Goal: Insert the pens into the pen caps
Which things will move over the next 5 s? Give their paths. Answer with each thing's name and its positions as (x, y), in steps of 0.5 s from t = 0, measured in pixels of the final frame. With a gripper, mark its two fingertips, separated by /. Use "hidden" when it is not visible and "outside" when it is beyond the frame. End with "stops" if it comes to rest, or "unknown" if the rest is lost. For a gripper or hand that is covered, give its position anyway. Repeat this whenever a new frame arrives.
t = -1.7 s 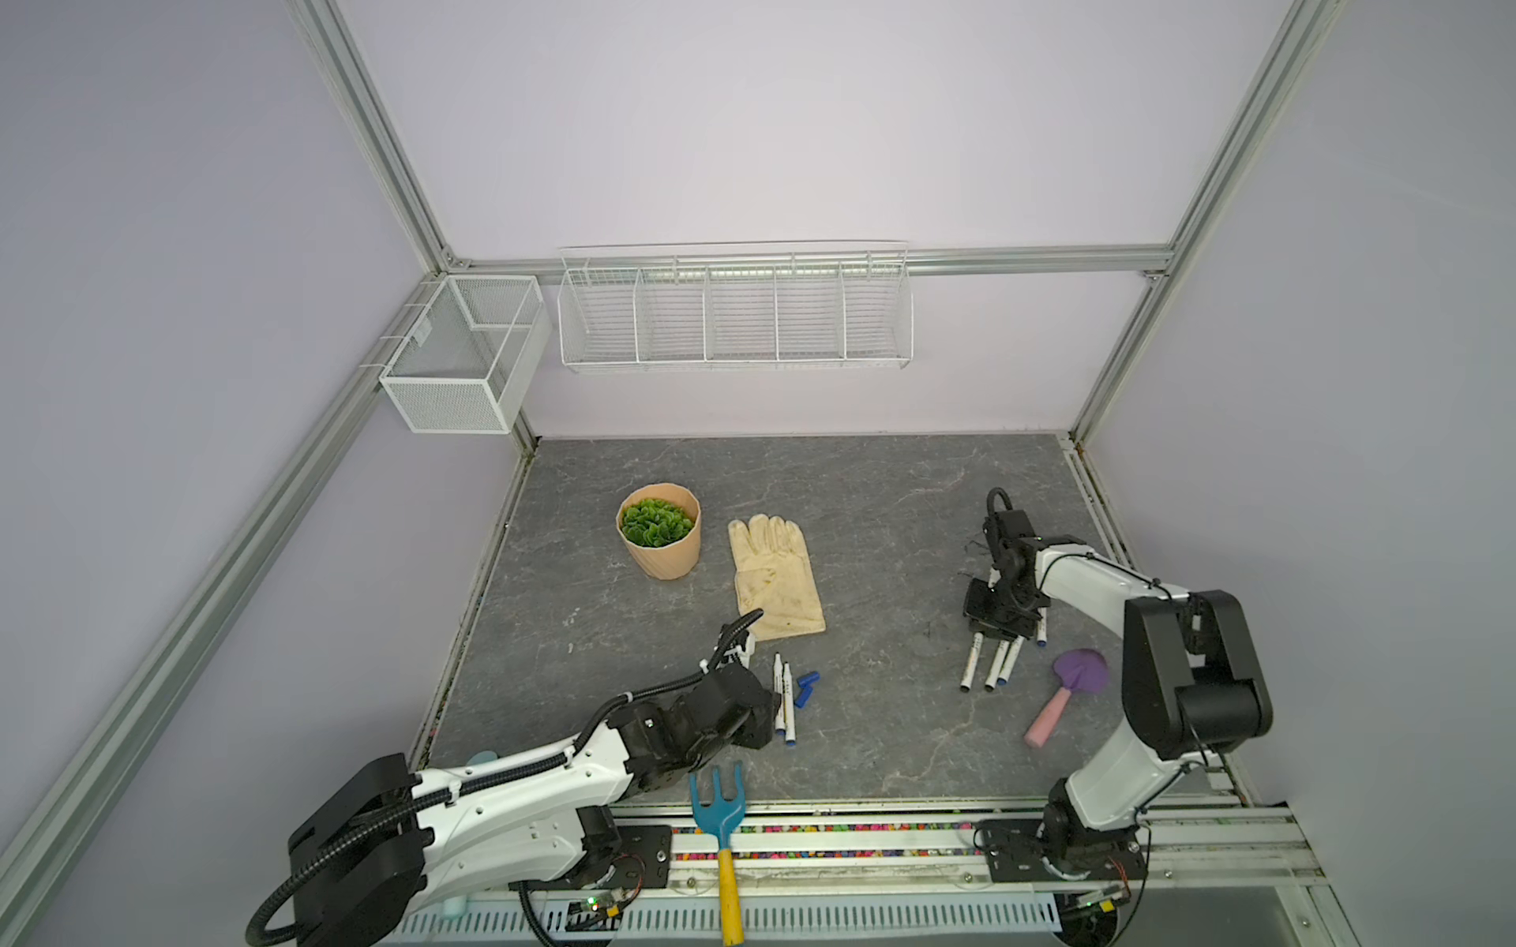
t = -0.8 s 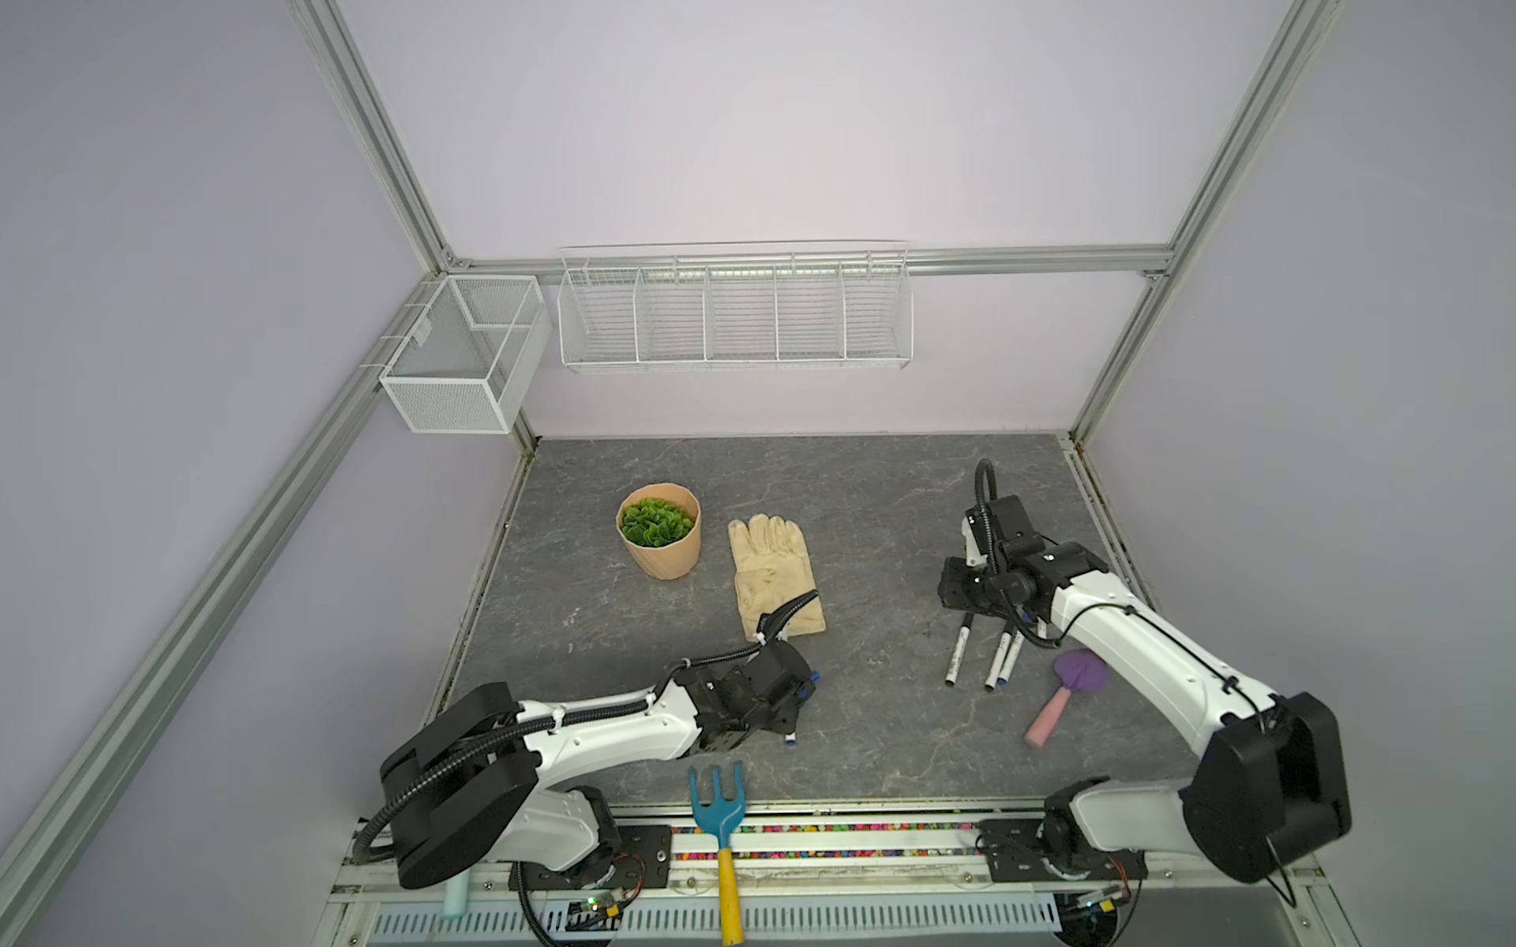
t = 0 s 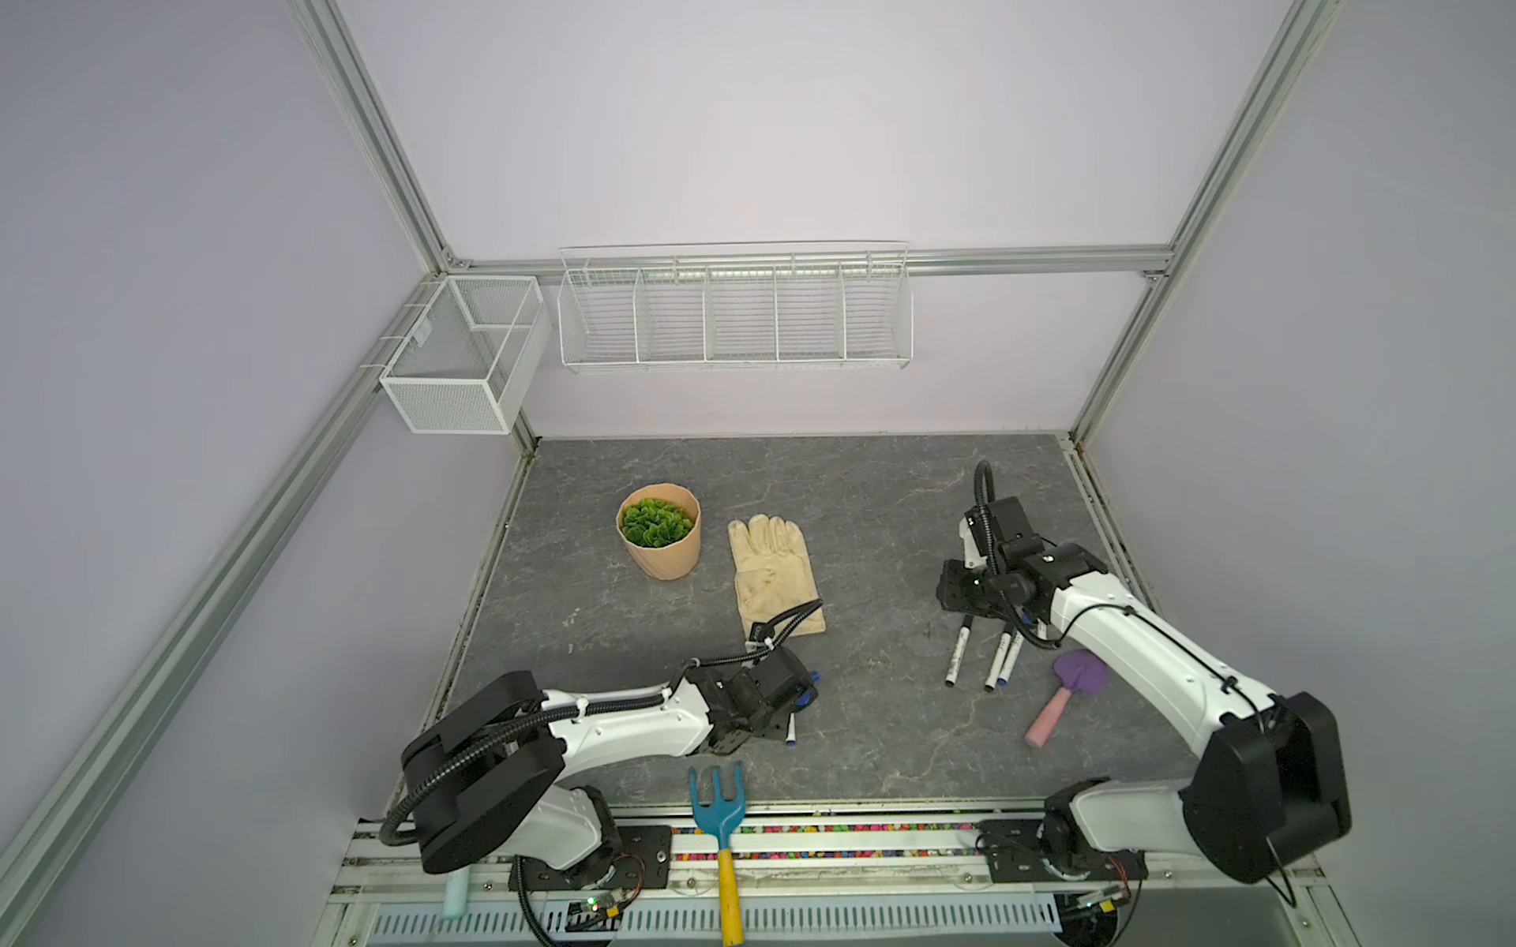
white pen: hidden hidden hidden (814, 603) (822, 602) (822, 601) (822, 604) (786, 605) (727, 632) (708, 643) (699, 649)
left gripper: (772, 696)/(787, 703) (777, 692)/(788, 697) (788, 666)/(798, 671) (809, 618)/(818, 622) (818, 616)/(827, 621) (820, 623)/(834, 625) (820, 616)/(831, 618) (786, 619)/(797, 621) (727, 642)/(739, 642) (706, 650)/(718, 648) (696, 653)/(708, 651)
right gripper: (938, 594)/(947, 601) (935, 591)/(945, 598) (900, 586)/(908, 593) (827, 578)/(832, 586) (815, 584)/(820, 593) (810, 585)/(815, 594) (810, 587)/(815, 597) (812, 605)/(816, 613) (808, 656)/(817, 663) (800, 683)/(812, 690) (794, 695)/(809, 700)

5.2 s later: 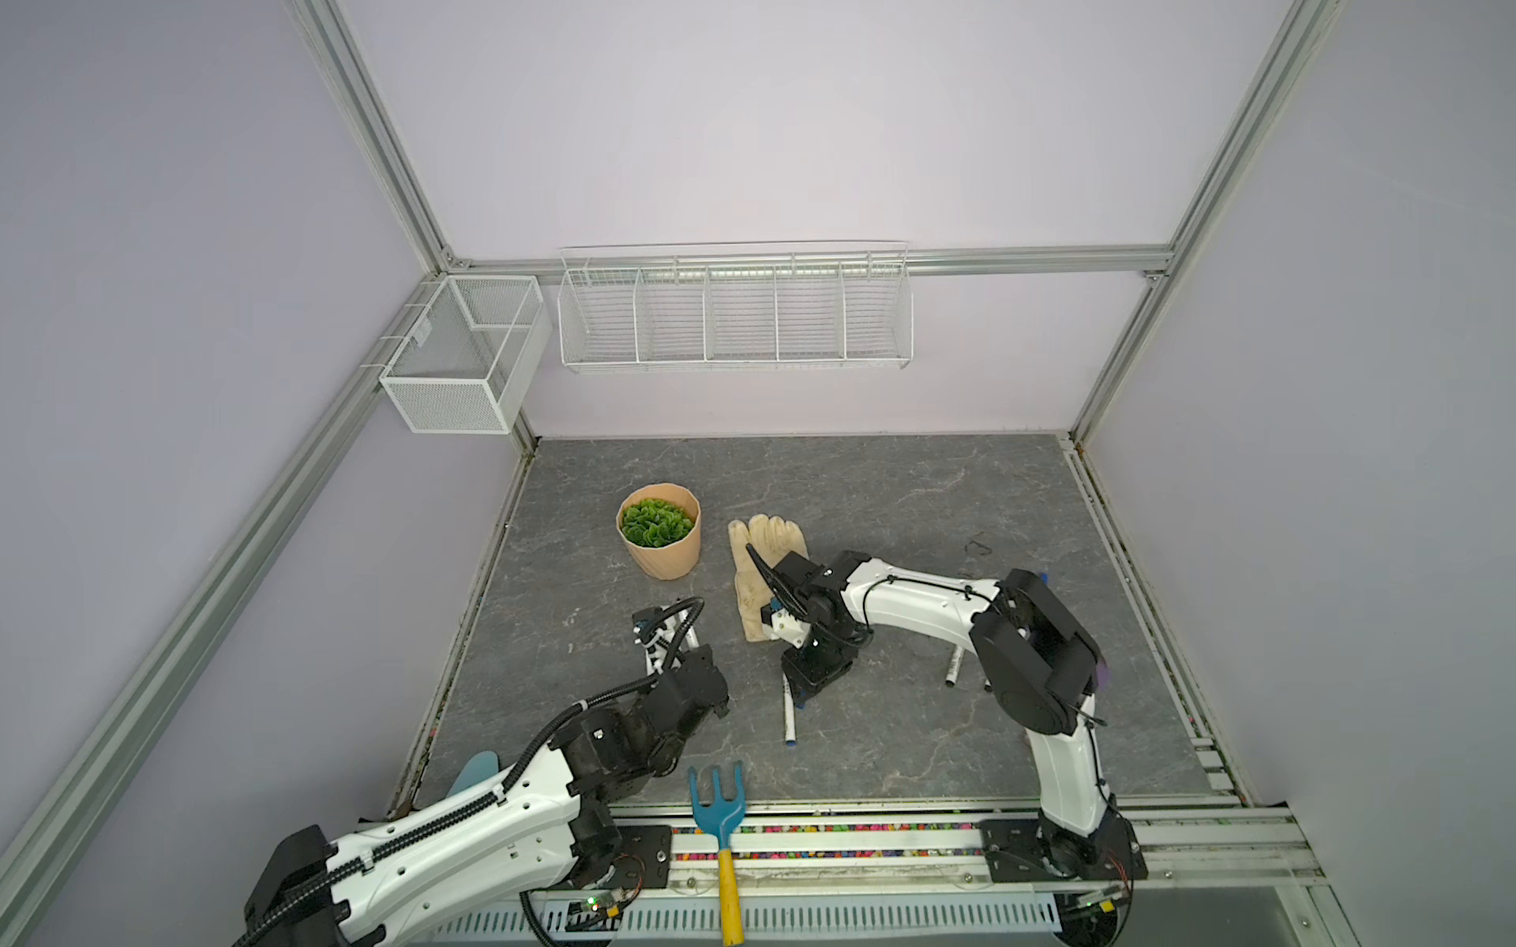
white pen: (699, 649) (701, 649) (710, 649) (715, 646) (713, 646) (713, 646) (720, 646) (727, 642) (727, 642) (741, 639) (814, 650)
blue pen cap: hidden (810, 696) (821, 696) hidden hidden hidden (862, 701) hidden (872, 703) hidden (886, 608)
left gripper: (696, 653)/(708, 651) (699, 653)/(711, 651) (708, 656)/(720, 653) (713, 654)/(724, 651) (711, 651)/(723, 649) (711, 651)/(723, 649) (717, 653)/(729, 653) (724, 649)/(736, 647) (725, 649)/(737, 646) (738, 653)/(750, 653) (808, 664)/(822, 669)
right gripper: (793, 694)/(808, 698) (803, 687)/(817, 691) (814, 684)/(828, 691) (826, 706)/(838, 711) (820, 701)/(832, 706) (826, 707)/(838, 712) (858, 701)/(874, 710) (855, 707)/(870, 712) (860, 697)/(874, 702) (858, 687)/(870, 694) (880, 603)/(887, 614)

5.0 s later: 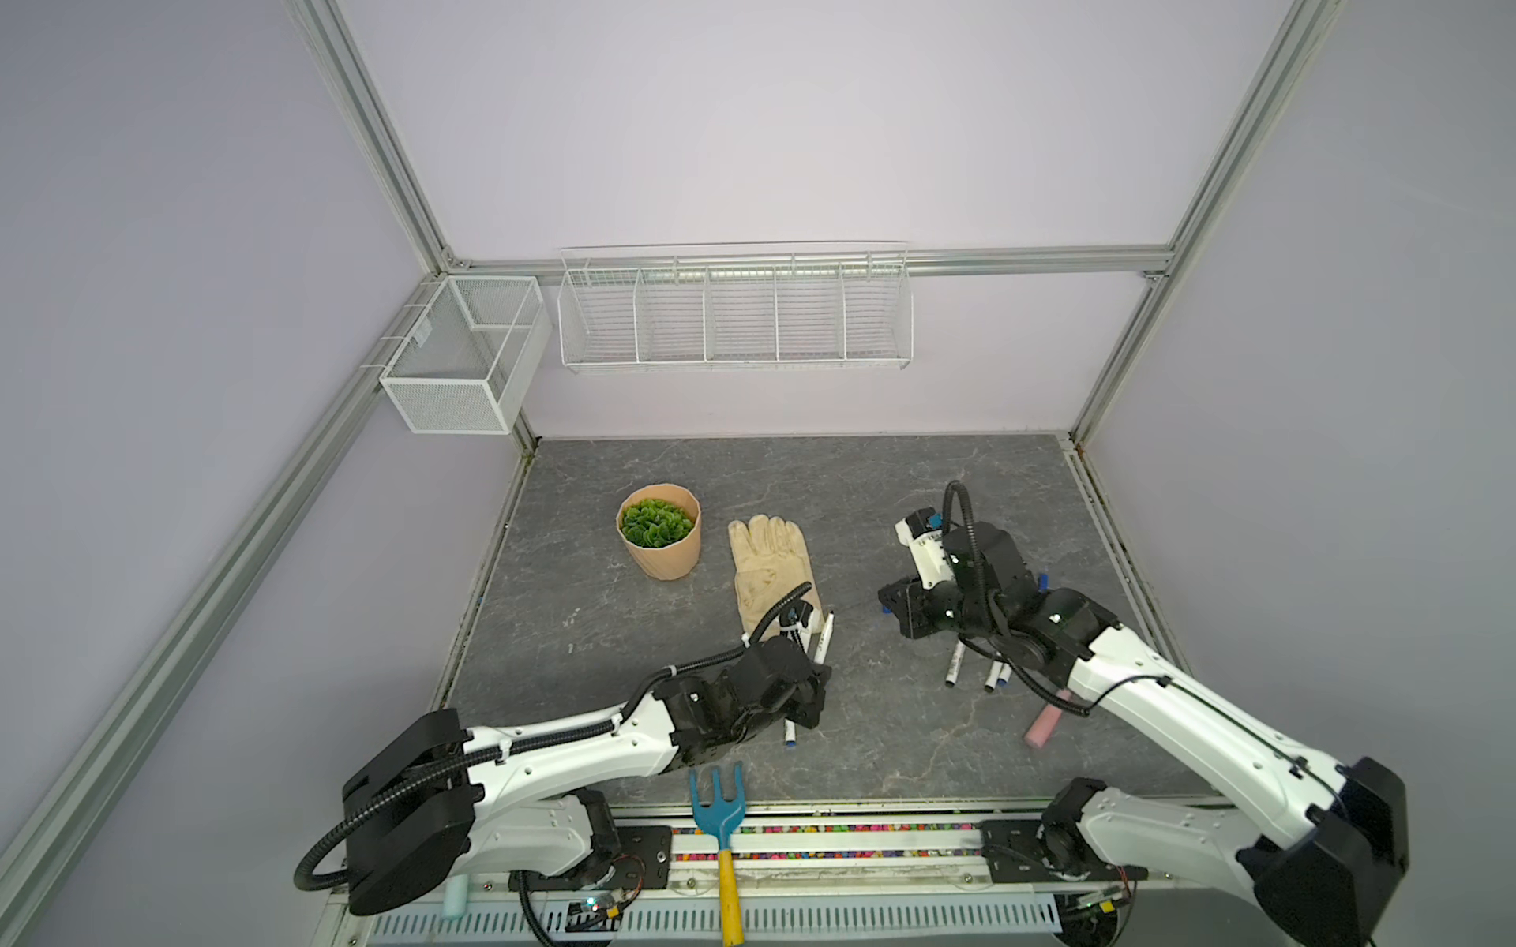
white pen: (820, 651) (846, 656) (848, 656) (848, 655) (848, 653) (848, 650) (847, 643) (846, 635) (849, 621) (855, 604) (855, 599)
blue pen cap: (886, 608) (876, 611) (865, 617) (862, 616) (862, 616) (859, 615) (856, 607) (854, 600) (854, 582) (855, 559) (855, 554)
left gripper: (812, 665)/(827, 670) (838, 668)/(853, 675) (841, 666)/(855, 673) (841, 662)/(856, 669) (841, 661)/(857, 668) (841, 660)/(857, 667) (840, 653)/(856, 659) (839, 647)/(855, 652) (843, 635)/(857, 642) (850, 620)/(860, 630) (850, 616)/(862, 623)
right gripper: (881, 597)/(888, 608) (869, 594)/(876, 606) (859, 600)/(867, 610) (856, 600)/(863, 609) (857, 602)/(864, 611) (854, 602)/(861, 611) (853, 597)/(860, 606) (851, 592)/(858, 601) (853, 598)/(859, 608) (857, 613)/(862, 623) (865, 592)/(869, 601)

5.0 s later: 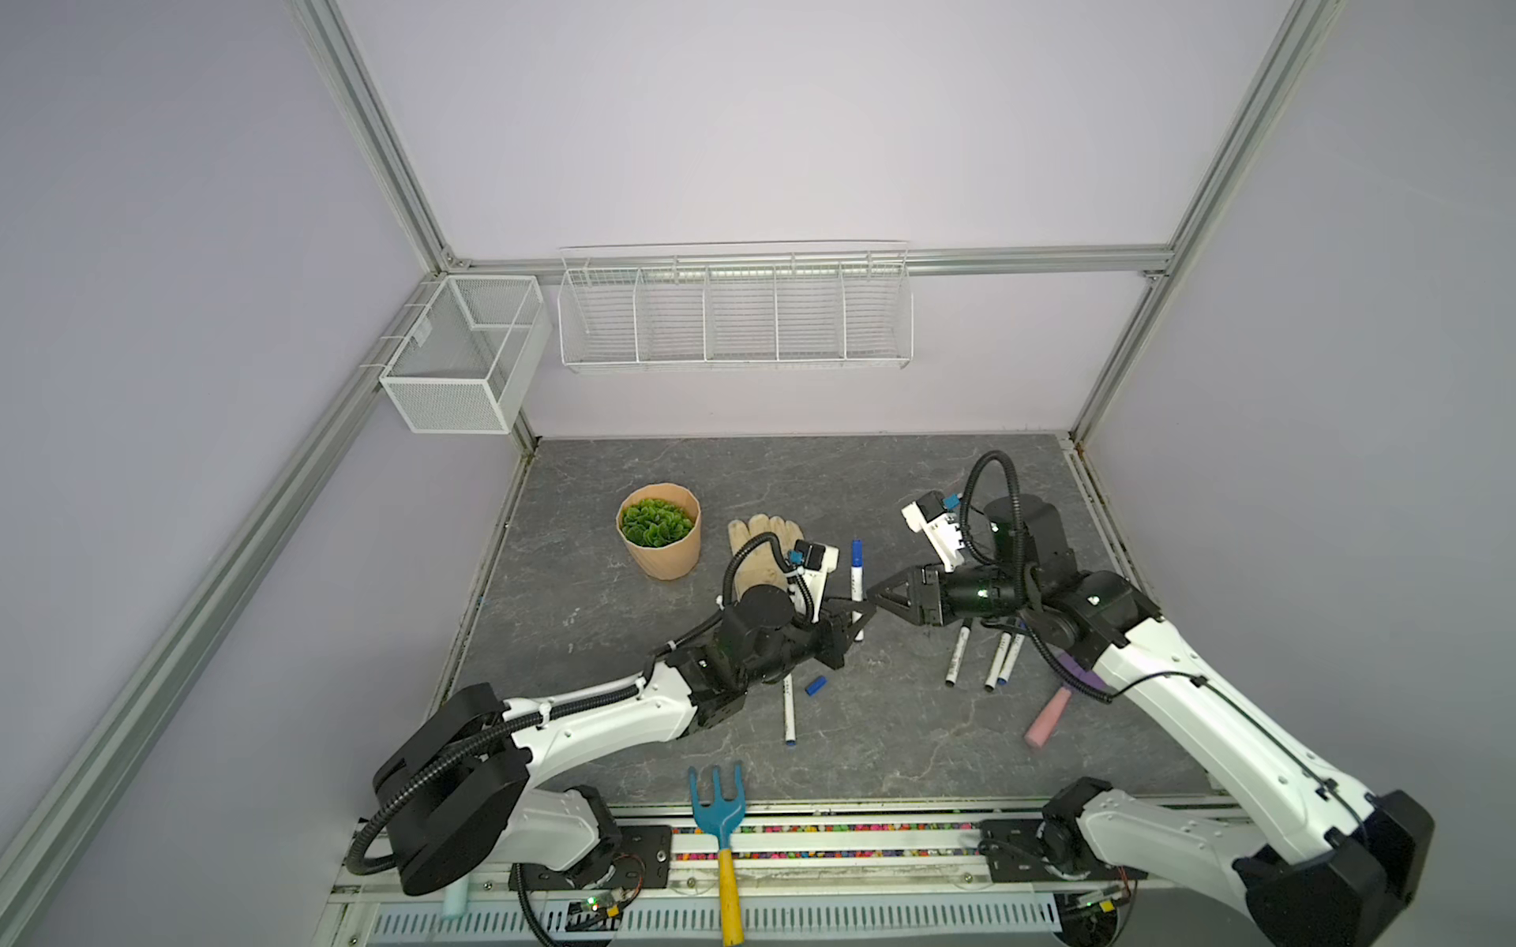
white pen: (855, 599) (855, 599) (919, 613) (969, 642) (982, 658) stops
white pen: (789, 703) (789, 703) (789, 703) (789, 703) hidden hidden hidden hidden (812, 649) stops
blue pen cap: (855, 554) (855, 554) (928, 569) hidden hidden hidden (978, 623) hidden hidden hidden hidden
left gripper: (850, 616)/(862, 623) (850, 616)/(862, 623) (813, 636)/(827, 641) (777, 670)/(791, 679) (768, 690)/(782, 701) (776, 697)/(790, 704) (784, 703)/(798, 708) (793, 684)/(807, 688) (802, 666)/(816, 668) (808, 651)/(822, 655) (812, 646)/(827, 651)
right gripper: (865, 592)/(869, 601) (848, 580)/(855, 592) (916, 592)/(924, 602) (964, 619)/(976, 629) (978, 630)/(992, 639) (977, 621)/(991, 631) (976, 613)/(990, 623) (910, 613)/(920, 622) (844, 613)/(850, 621) (814, 613)/(819, 620) (810, 613)/(815, 620)

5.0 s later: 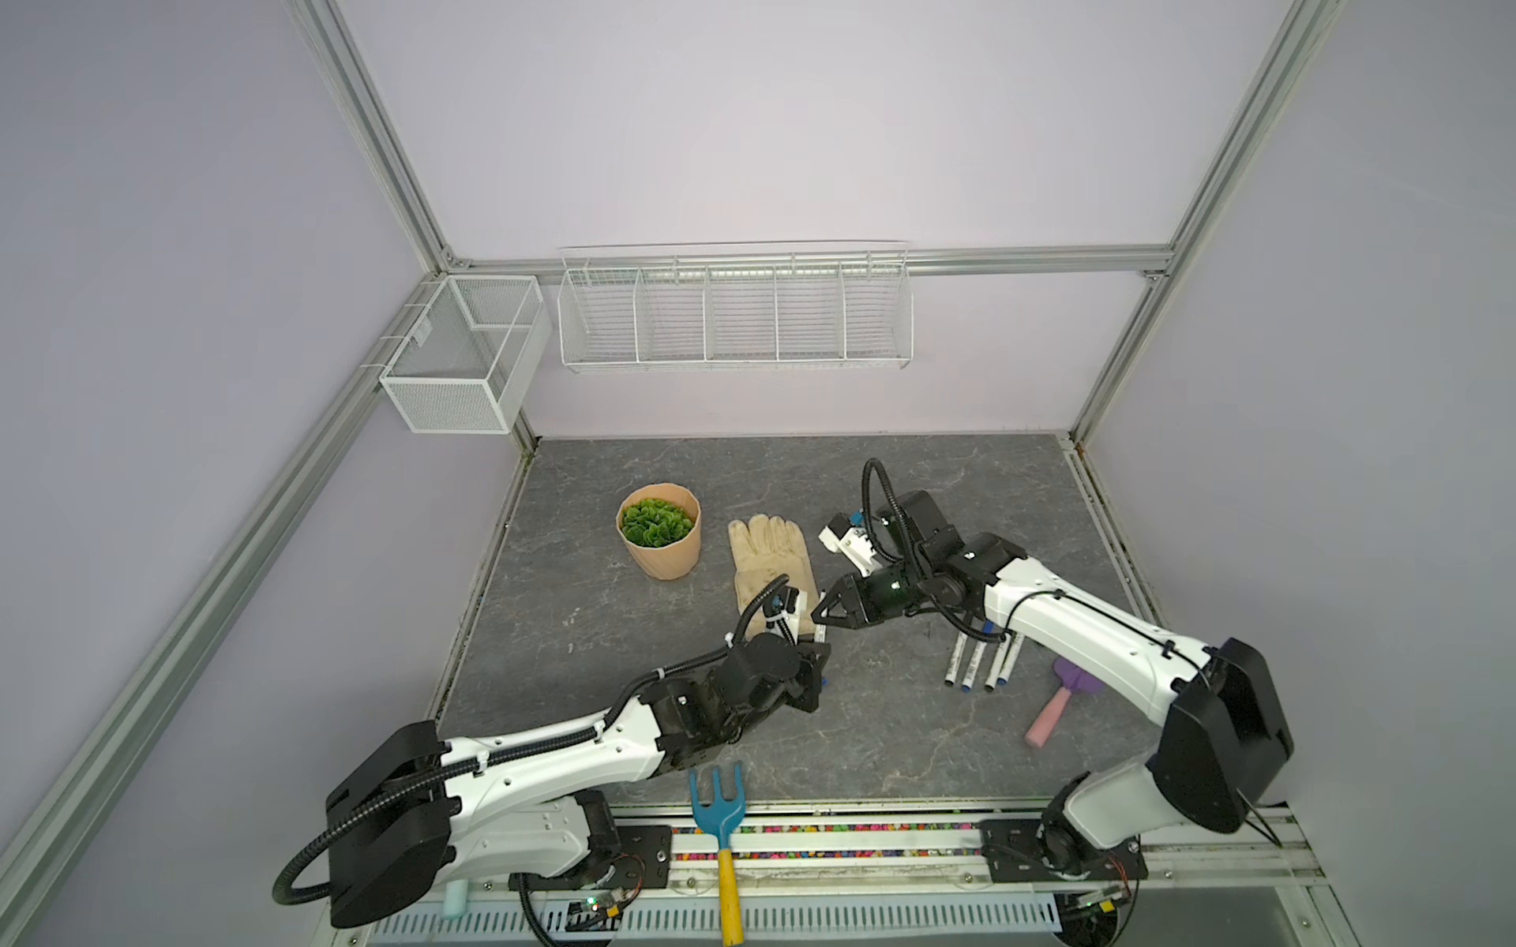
white pen: (817, 646) (812, 644) (730, 634) (715, 641) (711, 644) (712, 645) (715, 646) (719, 646) (745, 646) (801, 651) (812, 637)
blue pen cap: (820, 684) (820, 684) (815, 687) (812, 684) hidden hidden hidden hidden hidden (822, 569) (820, 575)
left gripper: (812, 646)/(827, 651) (808, 644)/(822, 646) (727, 644)/(739, 642) (713, 647)/(724, 644) (708, 651)/(720, 649) (710, 652)/(722, 649) (713, 653)/(725, 651) (716, 654)/(728, 652) (742, 658)/(754, 658) (796, 663)/(808, 665) (808, 649)/(822, 653)
right gripper: (810, 613)/(815, 620) (808, 616)/(812, 623) (810, 689)/(822, 701) (799, 686)/(810, 695) (792, 680)/(801, 687) (802, 675)/(812, 682) (813, 668)/(823, 675) (809, 660)/(818, 666) (814, 640)/(822, 645) (819, 576)/(823, 584) (815, 582)/(820, 590)

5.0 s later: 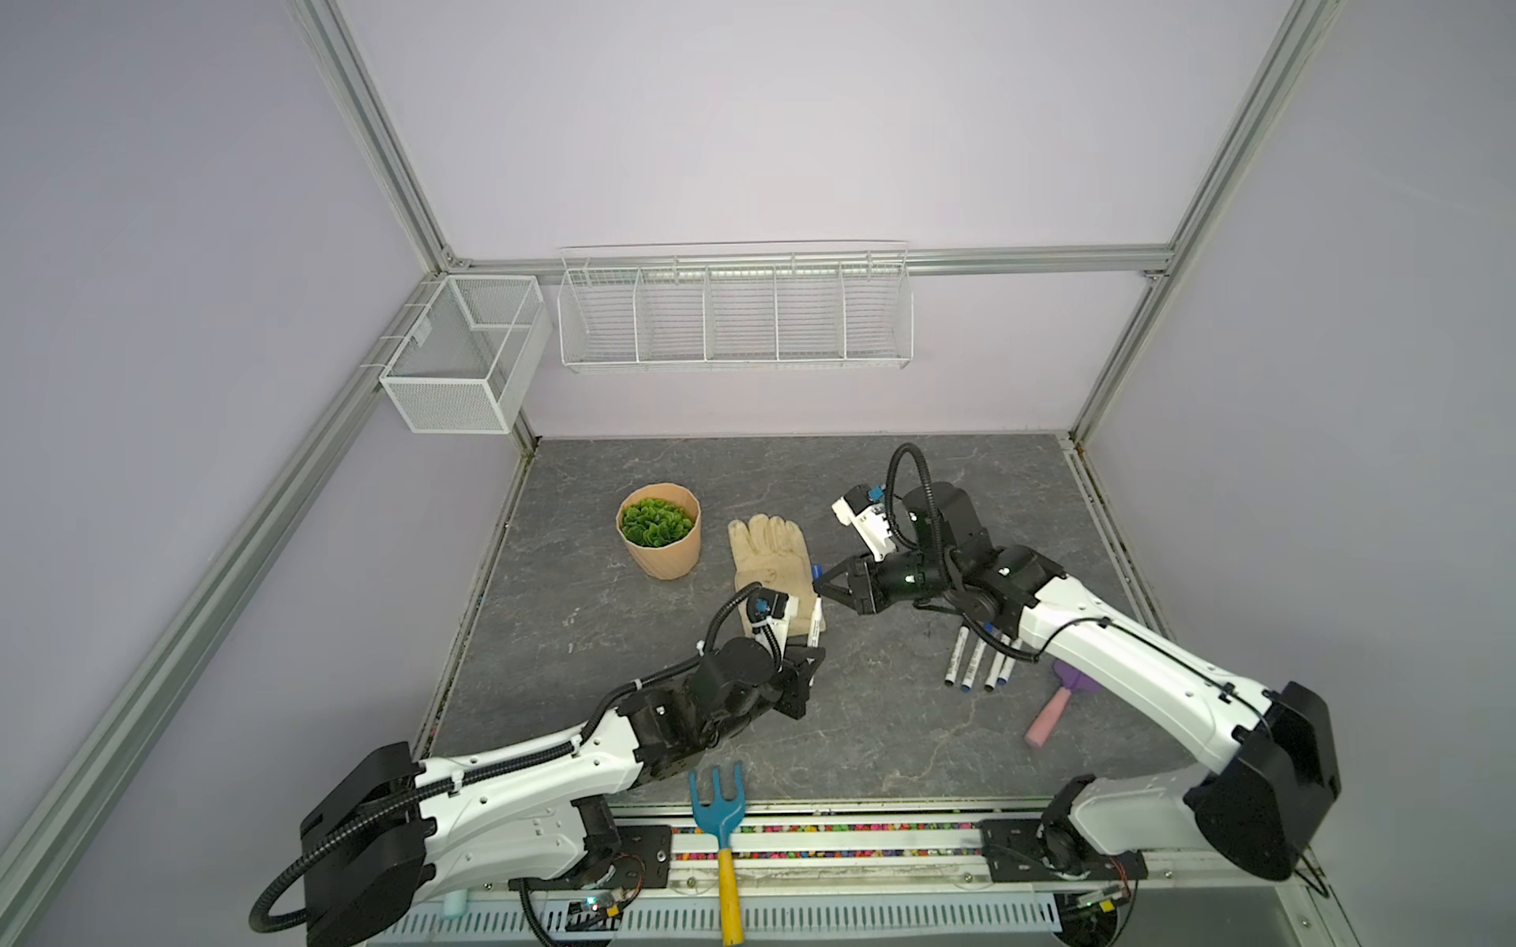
left gripper: (808, 649)/(822, 653) (806, 649)/(820, 651) (802, 649)/(816, 651) (801, 648)/(816, 651) (805, 646)/(820, 649) (805, 646)/(820, 651) (805, 646)/(820, 651) (805, 639)/(820, 641) (814, 621)/(831, 620) stops

